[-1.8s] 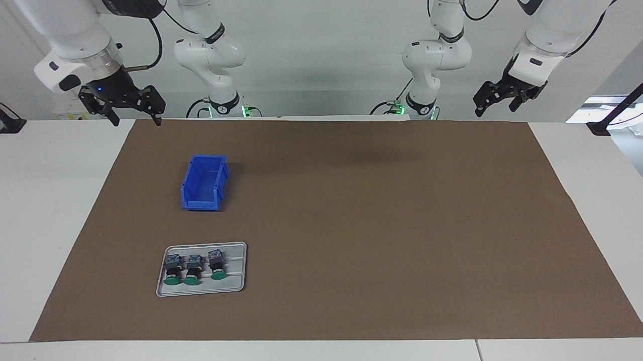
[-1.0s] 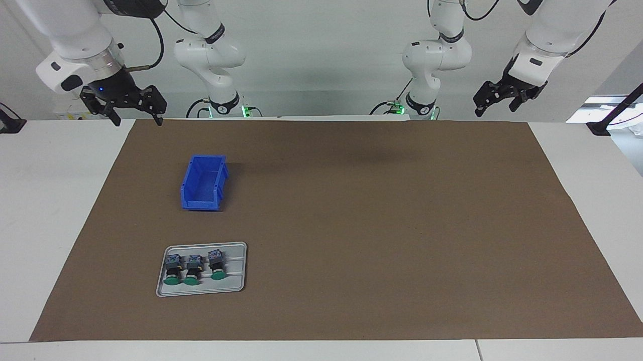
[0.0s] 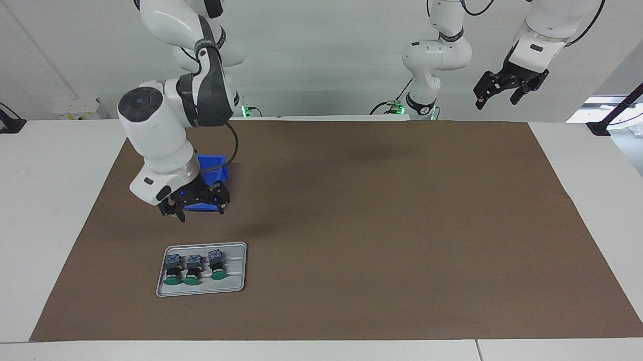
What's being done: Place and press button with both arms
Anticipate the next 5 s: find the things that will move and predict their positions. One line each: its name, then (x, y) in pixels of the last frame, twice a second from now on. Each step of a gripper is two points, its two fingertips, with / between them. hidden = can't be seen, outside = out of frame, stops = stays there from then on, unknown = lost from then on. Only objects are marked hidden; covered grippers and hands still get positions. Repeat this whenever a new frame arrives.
green push button: (217, 265) (217, 265) (217, 265) (217, 265) (229, 252) (268, 229) (316, 205) (332, 197) (338, 195) stops
robot's left gripper: (481, 106)/(513, 101) (485, 104)/(517, 99) (487, 109)/(518, 104) (487, 111)/(519, 105) (483, 110)/(514, 105) (481, 108)/(513, 102) (482, 109)/(513, 103) (483, 109)/(514, 103) (482, 111)/(512, 102) (481, 112)/(511, 102) (464, 118)/(488, 103)
robot's right gripper: (185, 220)/(220, 213) (199, 255)/(228, 247) (203, 261)/(230, 254) (208, 260)/(229, 254) (212, 253)/(225, 250) (275, 216)/(288, 218) (319, 197)/(328, 204) (337, 190)/(343, 199) (343, 190)/(346, 200) (341, 177)/(349, 199) (248, 152)/(263, 176)

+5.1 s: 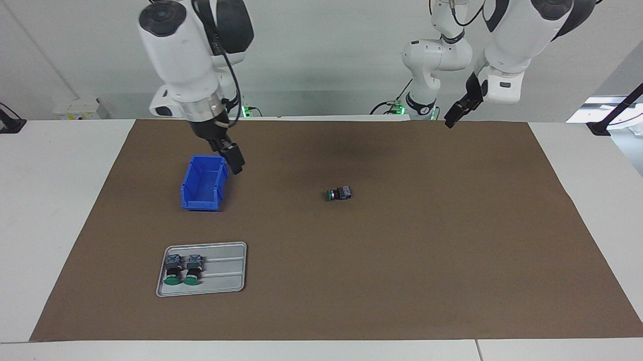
robot's left gripper: (453, 124)/(475, 107) (400, 143)/(410, 120) (370, 155)/(378, 132) (348, 175)/(348, 151) (337, 192)/(336, 169) (336, 200)/(333, 178) (335, 201)/(332, 183) (335, 201)/(332, 186) (333, 199)/(332, 191) (334, 205)/(332, 197) (326, 209)/(325, 201)
robot's right gripper: (221, 150)/(239, 171) (124, 130)/(156, 137) (127, 130)/(162, 130) (134, 139)/(170, 139) stops

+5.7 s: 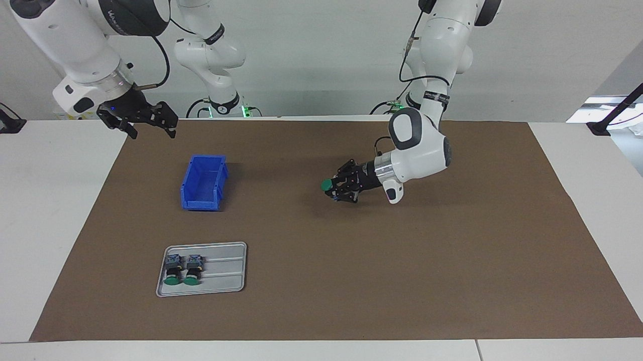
green push button: (333, 190) (341, 189) (353, 189) (352, 188) (346, 190) (346, 191) (347, 192) (349, 194) (353, 197) (357, 201) (357, 202)
robot's left gripper: (328, 194)/(329, 186) (337, 193)/(337, 185) (350, 192)/(350, 184) (350, 191)/(348, 183) (344, 193)/(342, 186) (343, 194)/(341, 187) (344, 195)/(342, 188) (345, 198)/(342, 187) (348, 201)/(345, 185) (355, 204)/(348, 183) (361, 202)/(354, 181)

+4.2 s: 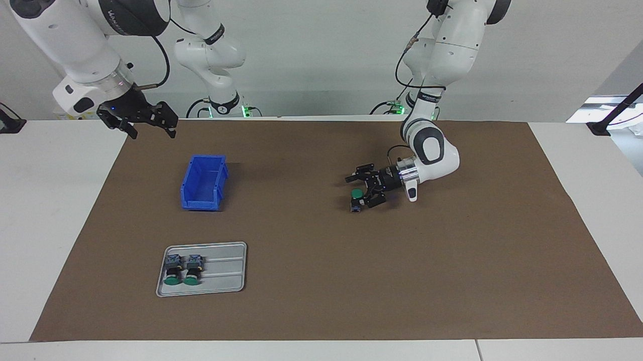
robot's left gripper: (353, 203)/(347, 182) (357, 204)/(350, 184) (365, 196)/(360, 176) (373, 189)/(374, 170) (381, 185)/(393, 171) (372, 181)/(391, 172) (359, 185)/(360, 185) (358, 194)/(358, 193) stops

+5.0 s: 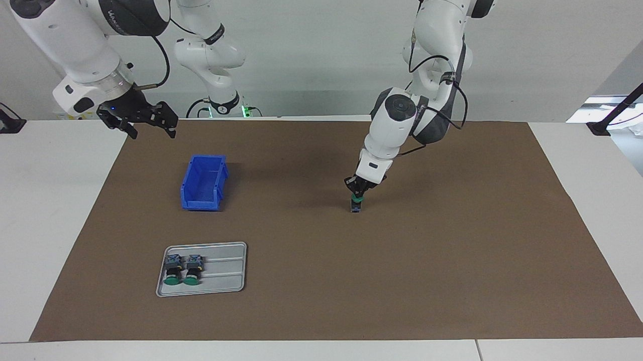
green push button: (357, 202) (357, 202) (357, 202) (357, 202) (357, 202) (357, 202) (357, 202) (351, 203) (305, 196) (245, 185) (210, 179)
robot's left gripper: (357, 196)/(360, 195) (373, 192)/(391, 186) (441, 181)/(464, 171) (485, 164)/(511, 152) (502, 140)/(529, 129) (499, 137)/(526, 126) stops
robot's right gripper: (136, 135)/(172, 135) (137, 135)/(172, 135) (176, 139)/(211, 136) (285, 142)/(318, 142) (343, 175)/(373, 175) (347, 195)/(375, 194) (346, 202)/(371, 201) (352, 204)/(362, 204) (314, 202)/(325, 203) (216, 177)/(228, 175) (185, 173)/(196, 172)

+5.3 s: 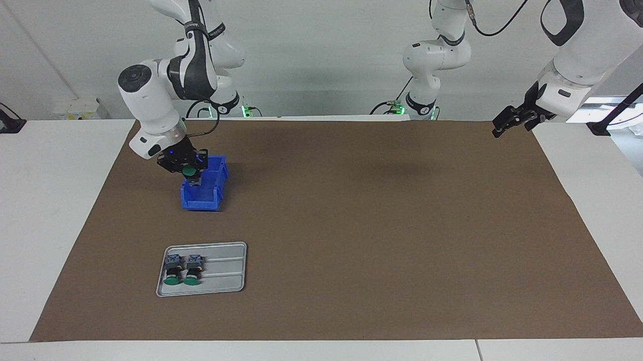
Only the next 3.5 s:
green push button: (192, 175) (197, 183) (197, 190) (195, 194) stops
robot's right gripper: (189, 177)/(200, 176) (195, 186)/(205, 185) (194, 186)/(209, 185) (191, 187)/(210, 184) (175, 175)/(205, 171) (153, 137)/(188, 132) (139, 125)/(176, 120) unknown

